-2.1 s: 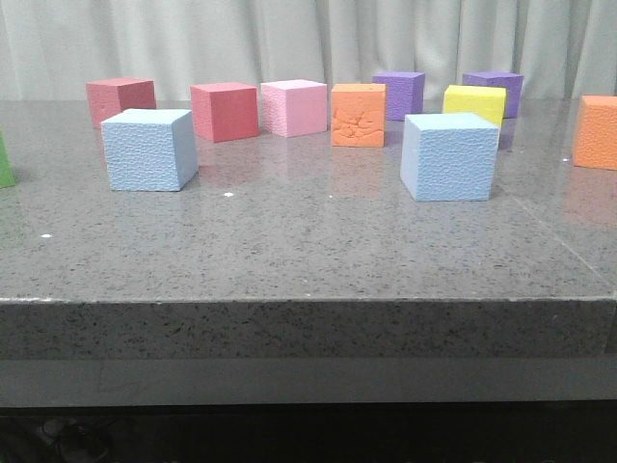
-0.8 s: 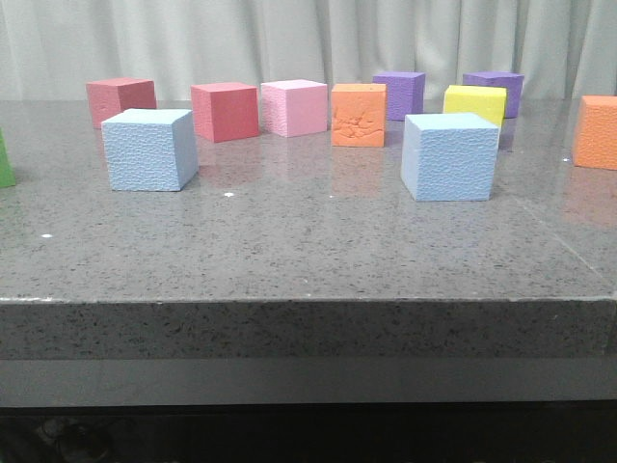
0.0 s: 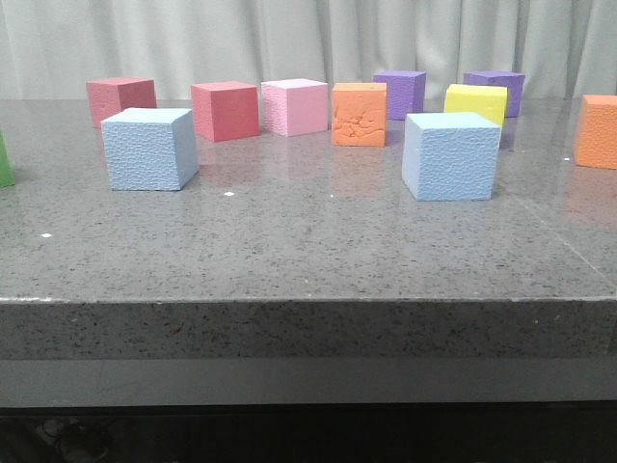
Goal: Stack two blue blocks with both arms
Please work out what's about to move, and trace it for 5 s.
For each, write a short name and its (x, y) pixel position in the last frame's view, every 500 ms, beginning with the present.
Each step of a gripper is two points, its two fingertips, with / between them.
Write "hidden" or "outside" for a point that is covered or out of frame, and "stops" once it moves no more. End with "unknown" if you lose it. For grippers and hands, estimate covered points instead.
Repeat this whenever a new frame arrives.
light blue foam block: (450, 156) (450, 156) (450, 156) (451, 156) (452, 156) (453, 156) (399, 96) (355, 104) (319, 138) (304, 152) (304, 152)
robot's right gripper: outside outside (485, 25)/(561, 28) (404, 85)/(482, 87) (397, 145)/(469, 149) (412, 148)/(467, 150) (352, 90)/(409, 87) (309, 106)/(368, 109) (272, 130)/(328, 137) (272, 118)/(343, 126) outside

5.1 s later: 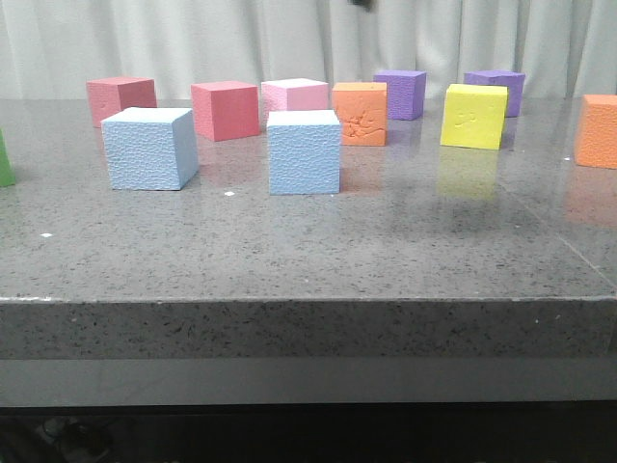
light blue foam block: (149, 149) (149, 149) (149, 149) (149, 149) (149, 149) (154, 148) (202, 122) (268, 87) (318, 61) (306, 73) (295, 83)
robot's left gripper: outside outside outside (29, 30)/(108, 34) (112, 97)/(185, 101) (134, 144)/(185, 147) (175, 69)/(227, 68) (254, 45)/(309, 45) (285, 62)/(342, 62) (269, 63)/(327, 65) (265, 48)/(343, 50)

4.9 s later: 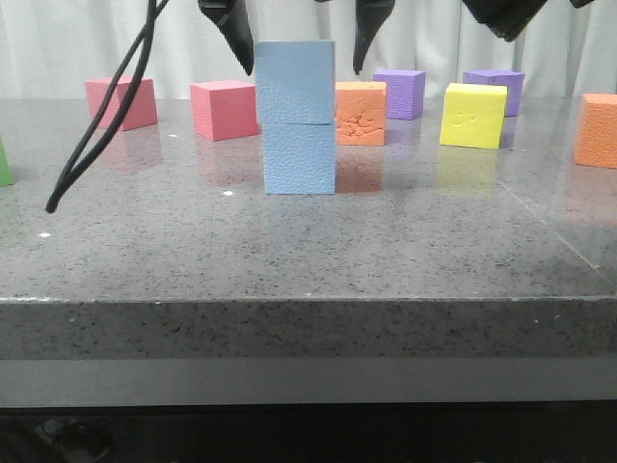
robot's left gripper: (261, 59)/(338, 61) outside outside outside outside outside outside outside outside outside outside

